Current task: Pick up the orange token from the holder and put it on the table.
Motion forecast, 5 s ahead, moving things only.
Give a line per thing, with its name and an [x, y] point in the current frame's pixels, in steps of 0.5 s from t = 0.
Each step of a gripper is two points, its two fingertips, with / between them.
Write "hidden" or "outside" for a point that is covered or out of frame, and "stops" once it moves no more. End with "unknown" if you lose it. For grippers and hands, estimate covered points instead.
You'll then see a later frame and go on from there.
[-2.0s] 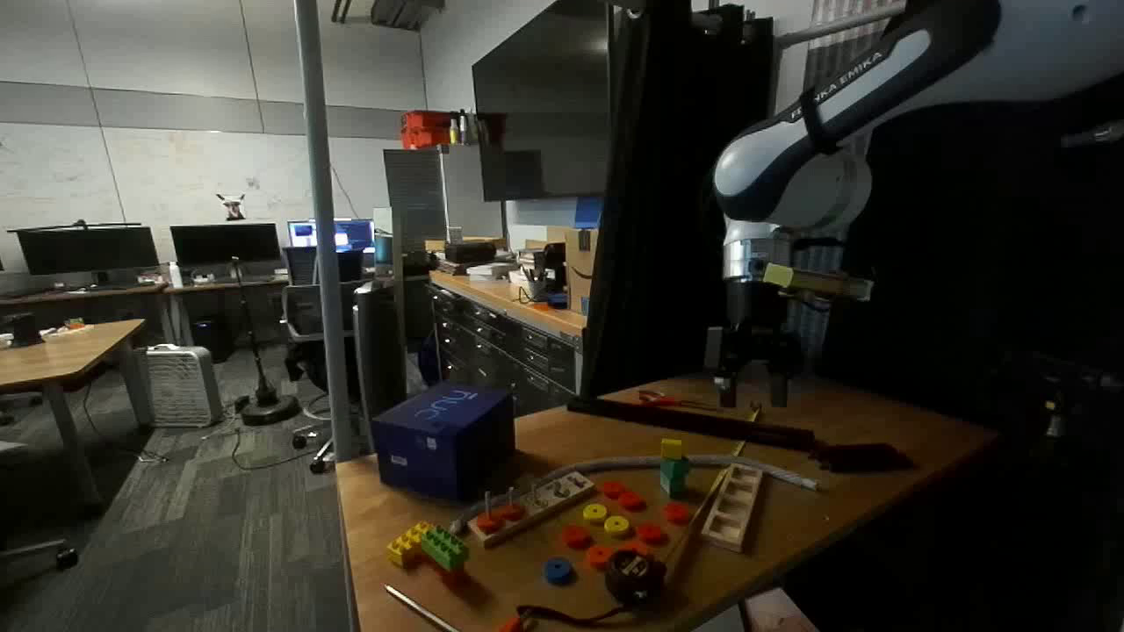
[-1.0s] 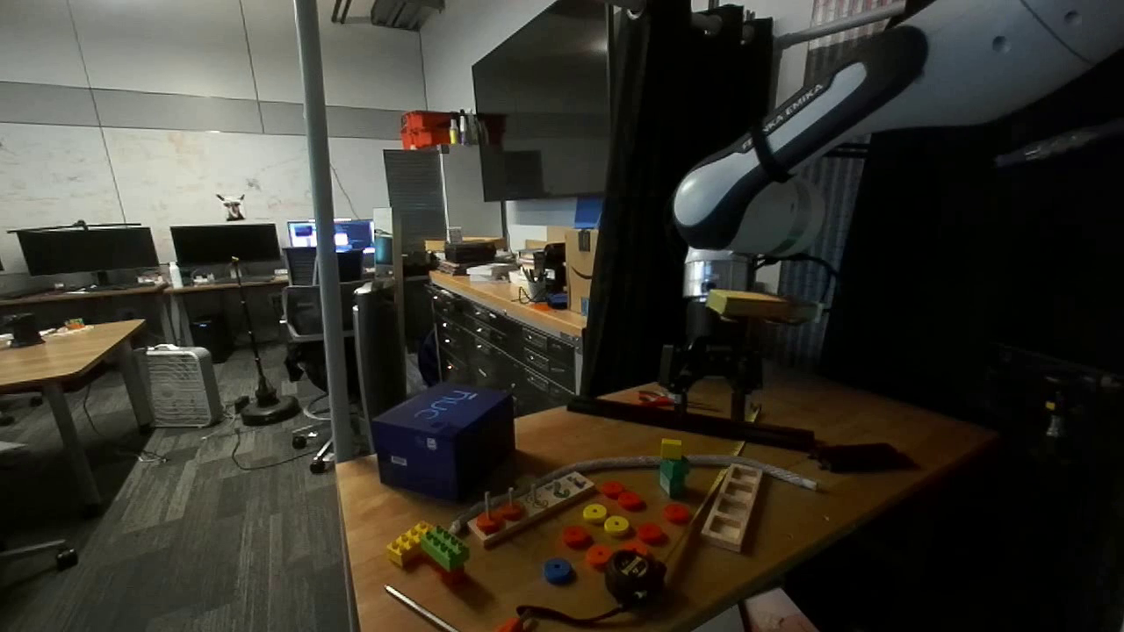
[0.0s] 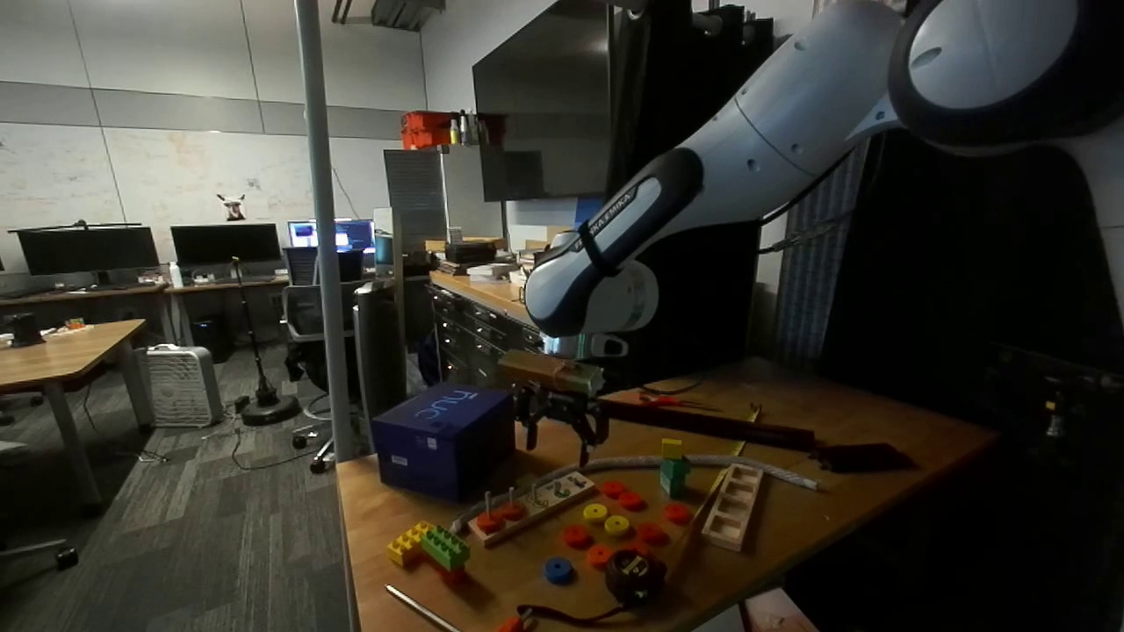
orange token: [511, 513] [511, 513] [511, 513] [511, 513] [511, 512] [506, 509] [500, 504] [497, 501] [496, 497] [504, 490] [506, 492]
gripper: [583, 463]/[534, 449] [562, 478]/[522, 457] [546, 506]/[508, 483] [531, 512]/[493, 488] [526, 511]/[489, 487] [518, 512]/[493, 496] [512, 509]/[495, 498] [508, 504]/[491, 493] [510, 498]/[493, 487] [517, 491]/[500, 481] [520, 495]/[501, 486]

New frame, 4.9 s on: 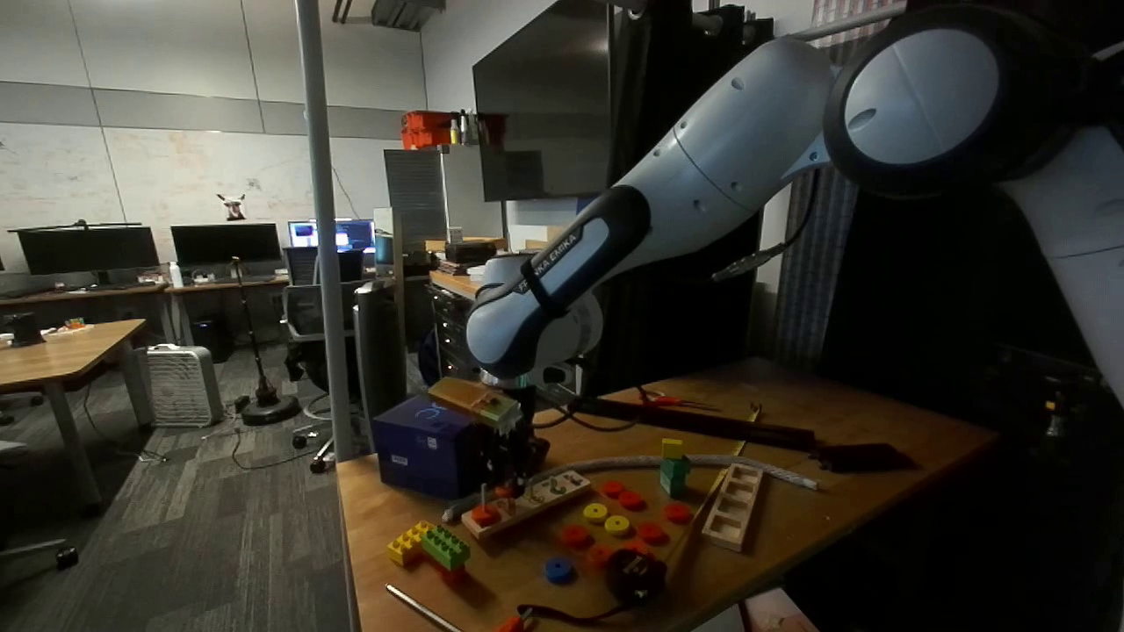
orange token: [504, 492] [517, 495] [510, 498] [499, 502] [515, 501] [533, 512] [543, 528] [543, 537] stops
gripper: [518, 494]/[500, 484] [532, 496]/[513, 488] [522, 502]/[501, 493] [514, 498]/[492, 490] [528, 497]/[505, 489] [548, 519]/[525, 513] [558, 531]/[534, 525] [563, 540]/[525, 532] [571, 535]/[515, 526] [566, 503]/[504, 501] [637, 472]/[565, 489]

